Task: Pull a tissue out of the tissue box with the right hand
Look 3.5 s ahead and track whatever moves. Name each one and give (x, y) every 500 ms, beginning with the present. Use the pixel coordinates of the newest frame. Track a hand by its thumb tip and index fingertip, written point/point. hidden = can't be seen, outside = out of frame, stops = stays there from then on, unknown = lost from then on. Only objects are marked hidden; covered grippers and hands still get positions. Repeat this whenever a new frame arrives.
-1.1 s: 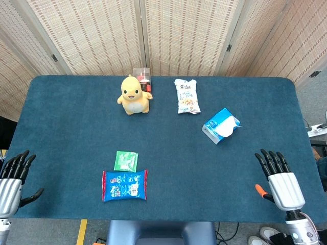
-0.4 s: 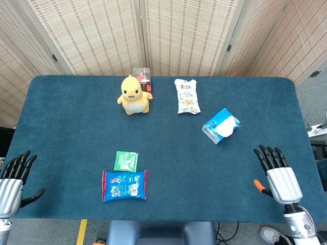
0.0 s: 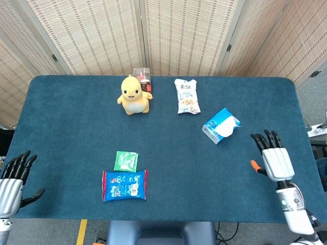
white tissue: (226, 127) (226, 127) (226, 127) (226, 127) (226, 127) (225, 127) (226, 127) (218, 161)
left robot hand: (44, 189)/(37, 155) (43, 189)/(35, 155) (42, 189)/(34, 154) stops
right robot hand: (252, 161)/(251, 135) (237, 144)/(237, 124) (235, 140)/(234, 120) (238, 137)/(238, 118) (232, 133)/(232, 120) (232, 129)/(232, 121) (232, 126)/(231, 120) (238, 158)/(236, 153)

